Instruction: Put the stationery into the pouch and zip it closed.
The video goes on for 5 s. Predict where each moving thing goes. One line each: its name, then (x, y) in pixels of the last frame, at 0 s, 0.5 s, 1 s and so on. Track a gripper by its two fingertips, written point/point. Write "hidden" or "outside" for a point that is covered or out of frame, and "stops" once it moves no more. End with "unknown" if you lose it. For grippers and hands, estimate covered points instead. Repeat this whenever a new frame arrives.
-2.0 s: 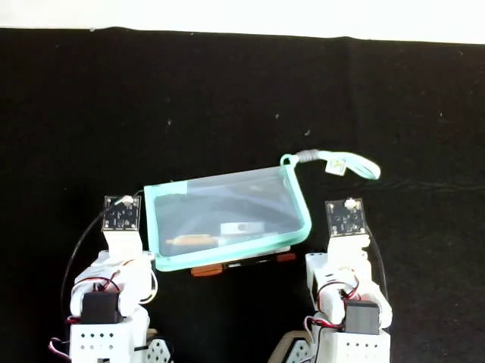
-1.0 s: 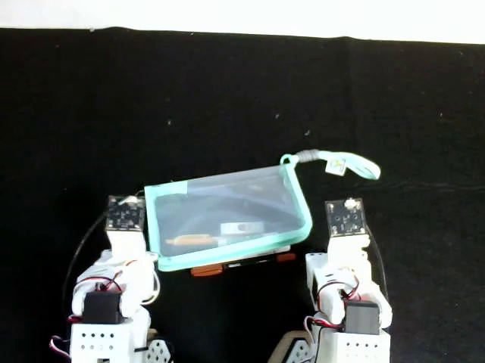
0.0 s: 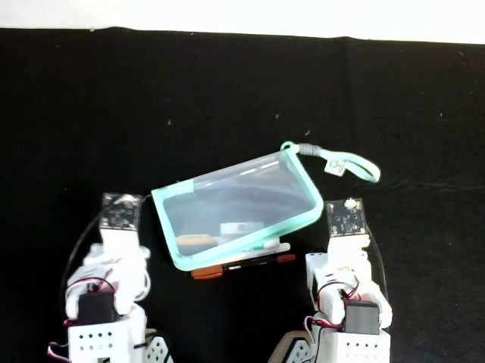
left gripper: (133, 240)/(137, 240) (119, 225)/(124, 225) (102, 213)/(107, 213) (90, 195)/(95, 195) (98, 176)/(104, 176) (120, 176)/(129, 177) (134, 196)/(152, 199) (141, 201)/(160, 204) (143, 203)/(164, 207) stops
right gripper: (319, 250)/(324, 250) (319, 226)/(324, 225) (325, 225)/(330, 225) (339, 222)/(345, 222) (348, 217)/(355, 217) (347, 196)/(356, 196) (350, 186)/(362, 184) (355, 169)/(373, 165) (357, 168)/(375, 160) (358, 164)/(370, 158) (361, 149)/(369, 145)

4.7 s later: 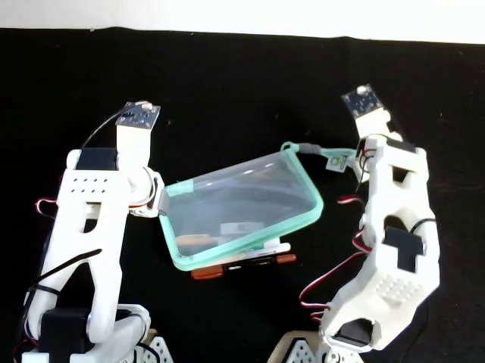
translucent pouch with mint trim: (238, 209) (245, 208) (252, 208) (255, 208) (241, 213) (227, 217) (208, 217) (188, 203) (153, 223) (137, 232) (142, 222)
left gripper: (144, 202)/(164, 206) (144, 200)/(165, 204) (145, 198)/(166, 202) (142, 192)/(163, 197) (128, 172)/(150, 174) (113, 151)/(137, 151) (106, 140)/(131, 141) (84, 140)/(108, 138) (45, 146)/(69, 140) (34, 155)/(58, 147) (39, 166)/(65, 155)
right gripper: (358, 162)/(367, 157) (363, 140)/(371, 137) (368, 119)/(375, 116) (363, 96)/(370, 93) (324, 65)/(331, 61) (285, 34)/(292, 29) (250, 8)/(259, 5) (170, 9)/(179, 4) (82, 26)/(88, 17) (54, 28)/(60, 18) (56, 18)/(61, 7)

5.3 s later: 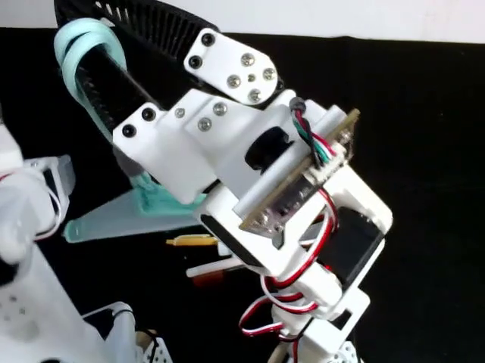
translucent pouch with mint trim: (144, 216) (165, 233) (166, 238) (153, 235) (144, 231) (149, 226) (158, 224) (166, 227) (174, 231) (175, 225) (171, 231)
left gripper: (42, 172)/(70, 160) (42, 171)/(69, 158) (48, 165)/(75, 154) (56, 155)/(85, 150) (60, 143)/(91, 142) (54, 126)/(84, 128) (74, 123)/(105, 130) (89, 123)/(119, 131) (108, 121)/(138, 130) (114, 118)/(143, 126) (114, 114)/(143, 121)
right gripper: (58, 11)/(61, 0) (46, 7)/(53, 0) (43, 5)/(52, 0) (46, 4)/(55, 0) (53, 2)/(63, 0) (74, 0)/(85, 0) (85, 0)/(95, 0) (96, 0)/(106, 0) (108, 0)/(118, 0) (110, 0)/(120, 0) (101, 0)/(111, 0)

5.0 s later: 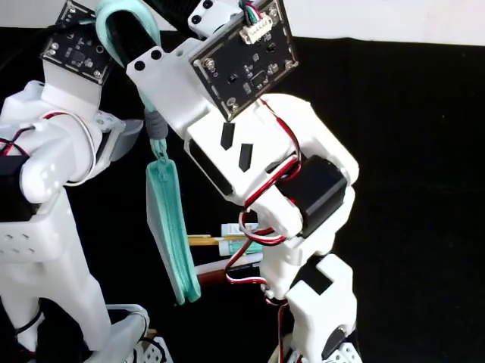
translucent pouch with mint trim: (171, 231) (158, 237) (149, 244) (145, 245) (143, 246) (141, 247) (137, 250) (137, 256) (135, 244) (140, 243) (145, 242)
left gripper: (114, 114)/(143, 121) (117, 134)/(147, 137) (113, 153)/(139, 154) (108, 155)/(129, 156) (103, 158)/(121, 160) (97, 160)/(113, 163) (92, 160)/(106, 164) (90, 159)/(104, 163) (77, 150)/(92, 156) (83, 154)/(102, 164) (89, 157)/(113, 172)
right gripper: (101, 0)/(111, 0) (85, 1)/(95, 0) (81, 4)/(90, 0) (82, 6)/(90, 0) (82, 6)/(90, 0) (82, 7)/(90, 0) (86, 9)/(93, 0) (96, 7)/(103, 0) (101, 5)/(108, 0) (105, 4)/(113, 0) (109, 2)/(117, 0)

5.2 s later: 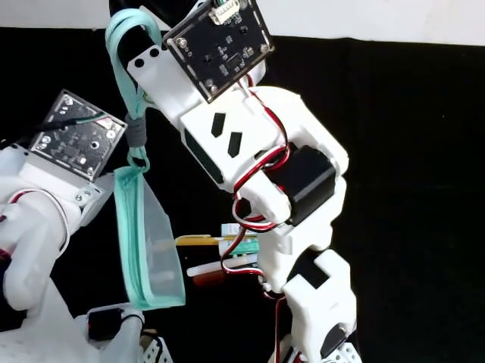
translucent pouch with mint trim: (147, 242) (146, 242) (141, 243) (142, 240) (138, 224) (115, 178) (125, 152) (137, 148) (139, 146) (144, 143) (149, 141)
left gripper: (91, 159)/(117, 175) (95, 154)/(120, 169) (102, 158)/(122, 172) (116, 161)/(125, 170) (111, 157)/(116, 161) (75, 143)/(80, 144) (67, 131)/(72, 130) (68, 132)/(73, 130) (67, 133)/(72, 130) (74, 127)/(79, 124) (83, 120)/(87, 117)
right gripper: (111, 2)/(119, 0) (111, 2)/(119, 0) (113, 1)/(122, 0) (126, 0)/(134, 0) (159, 3)/(167, 1) (207, 12)/(215, 5) (255, 7)/(264, 4) (287, 0)/(296, 0) (304, 0)/(313, 0) (313, 11)/(322, 11) (322, 26)/(330, 26)

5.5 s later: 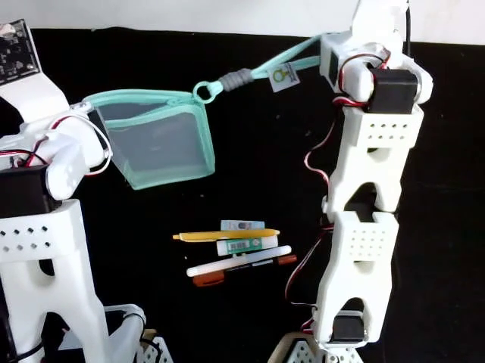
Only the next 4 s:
left gripper: (91, 113)/(95, 110) (94, 111)/(99, 109) (98, 110)/(103, 108) (102, 109)/(106, 107) stops
right gripper: (330, 40)/(338, 40) (297, 60)/(310, 58) (265, 80)/(283, 77) (233, 101)/(255, 95) (246, 131)/(268, 123) (253, 178)/(272, 167) (261, 225)/(277, 211) (249, 246)/(257, 227) (241, 250)/(244, 228)

